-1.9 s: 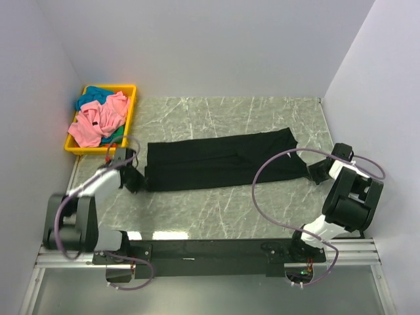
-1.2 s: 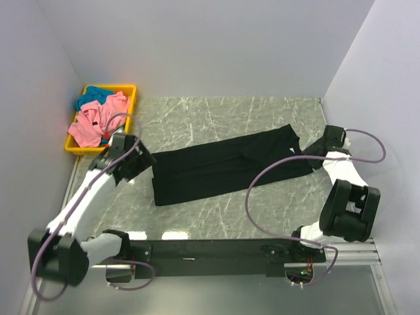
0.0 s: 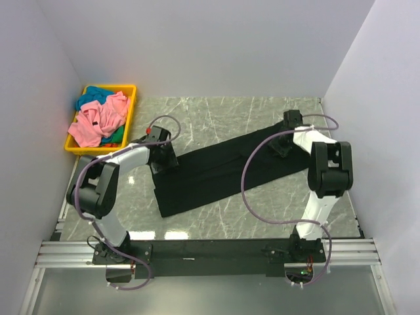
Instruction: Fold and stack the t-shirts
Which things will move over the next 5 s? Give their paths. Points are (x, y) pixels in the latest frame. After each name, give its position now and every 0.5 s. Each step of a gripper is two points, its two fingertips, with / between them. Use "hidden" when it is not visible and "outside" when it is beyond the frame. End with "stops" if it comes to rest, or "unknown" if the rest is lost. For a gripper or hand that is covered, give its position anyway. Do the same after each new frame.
black t-shirt: (233, 169) (225, 176) (214, 180) (210, 183) (210, 183) (212, 171) (213, 166) (213, 166) (216, 168) (218, 171) (219, 172)
robot's left gripper: (165, 173)/(177, 168) (170, 192)/(182, 186) (177, 210)/(192, 203) (178, 208)/(197, 199) (156, 177)/(174, 169) (147, 169)/(165, 161) (158, 183)/(176, 177) (164, 211)/(177, 207) (176, 225)/(181, 224) (170, 235)/(182, 232) (170, 232)/(186, 227)
robot's right gripper: (268, 151)/(273, 155) (243, 139)/(248, 142) (211, 138)/(217, 140) (222, 131)/(229, 133) (228, 159)/(233, 161) (229, 140)/(233, 142) (242, 139)/(249, 142) (232, 194)/(239, 194) (222, 217)/(228, 216) (237, 225)/(245, 223) (244, 236)/(254, 236)

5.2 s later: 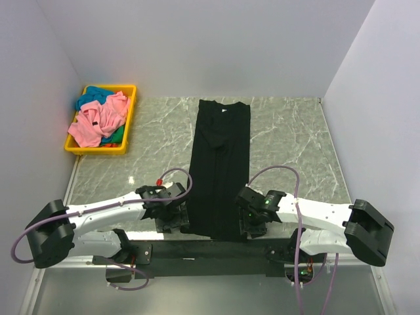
black t-shirt: (219, 172) (219, 172) (219, 172) (219, 169) (219, 161) (219, 155) (219, 151) stops
robot's left gripper: (171, 231)/(187, 227) (173, 231)/(189, 226) (176, 231)/(185, 228) (182, 232)/(182, 232) (186, 220)/(186, 220) (190, 175)/(190, 175) (190, 161)/(190, 161) (190, 159)/(190, 159) (183, 157)/(197, 154) (197, 166)/(200, 166) (198, 183)/(199, 182)
robot's right gripper: (241, 236)/(250, 236) (242, 238)/(243, 238) (242, 239)/(242, 239) (242, 239)/(242, 239) (248, 214)/(248, 214) (246, 172)/(246, 172) (246, 162)/(246, 162) (245, 159)/(245, 159) (243, 156)/(247, 156) (225, 165)/(225, 165) (219, 166)/(219, 166)

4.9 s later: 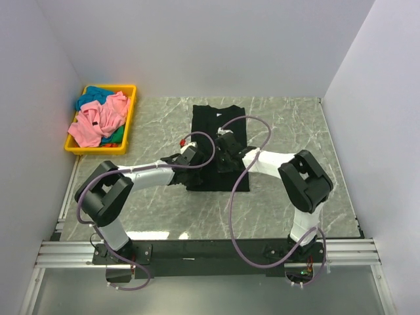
robot's left gripper: (198, 183)/(199, 182) (198, 184)/(199, 184) (192, 189)/(197, 188) (195, 168)/(199, 167) (192, 163)/(195, 162) (192, 150)/(193, 149) (185, 148)/(191, 146) (192, 165)/(196, 163) (182, 181)/(185, 179) (182, 186)/(186, 185) (176, 196)/(178, 195)
robot's right gripper: (219, 168)/(219, 168) (227, 142)/(228, 142) (226, 153)/(227, 153) (215, 159)/(215, 159) (223, 146)/(224, 146) (235, 148)/(236, 148) (239, 144)/(240, 145) (229, 173)/(230, 174) (234, 182)/(235, 183) (237, 183)/(238, 184) (240, 189)/(241, 190)

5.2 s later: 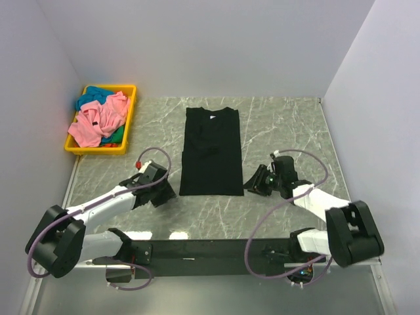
black t-shirt: (212, 153) (212, 153) (212, 153) (212, 153) (212, 153) (211, 154) (207, 172) (205, 191) (204, 192) (202, 185) (202, 181)
robot's left gripper: (167, 200)/(175, 195) (172, 193)/(186, 188) (175, 194)/(186, 192) (184, 192)/(184, 192) (185, 193)/(185, 193) (185, 194)/(185, 194) (184, 201)/(184, 201) (182, 257)/(182, 257) (175, 212)/(175, 212) (169, 186)/(169, 186) (167, 172)/(167, 172)
robot's right gripper: (243, 186)/(247, 189) (246, 186)/(256, 189) (244, 188)/(255, 190) (240, 188)/(251, 190) (236, 192)/(246, 193) (236, 194)/(244, 194) (239, 196)/(239, 196) (250, 240)/(250, 240) (243, 199)/(243, 199) (233, 170)/(233, 170) (228, 156)/(228, 156)

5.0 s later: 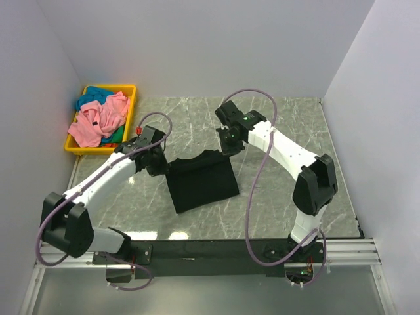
black t-shirt: (201, 181) (201, 180) (200, 179) (200, 179) (199, 174) (198, 170) stops
robot's left gripper: (167, 171)/(167, 171) (166, 173)/(166, 173) (158, 175)/(168, 169) (164, 171)/(174, 165) (171, 165)/(172, 164) (170, 157)/(175, 153) (172, 155)/(179, 150) (174, 192)/(175, 192) (150, 174)/(164, 163) (124, 162)/(145, 152) (121, 163)/(143, 153)
robot's right gripper: (227, 156)/(227, 156) (220, 151)/(220, 151) (218, 150)/(224, 149) (212, 148)/(217, 147) (206, 153)/(208, 153) (209, 145)/(211, 147) (212, 149)/(214, 150) (218, 182)/(220, 184) (192, 172)/(195, 173) (181, 183)/(184, 186) (186, 166)/(189, 169)

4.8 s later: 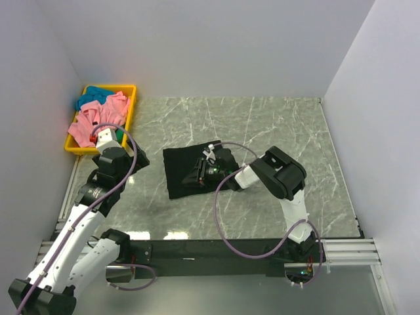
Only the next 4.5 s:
robot's left gripper: (122, 162)/(143, 152) (121, 163)/(142, 152) (122, 163)/(143, 153) (134, 160)/(153, 152) (165, 149)/(171, 146) (164, 150)/(169, 147) (135, 136)/(152, 127) (125, 164)/(146, 154) (146, 179)/(165, 171) (154, 189)/(172, 182)
robot's right gripper: (182, 182)/(185, 184) (199, 140)/(202, 142) (210, 141)/(212, 144) (217, 139)/(219, 141) (221, 162)/(223, 164) (221, 169)/(223, 170) (232, 165)/(238, 167) (226, 179)/(234, 180) (216, 184)/(224, 184) (226, 185)/(235, 185)

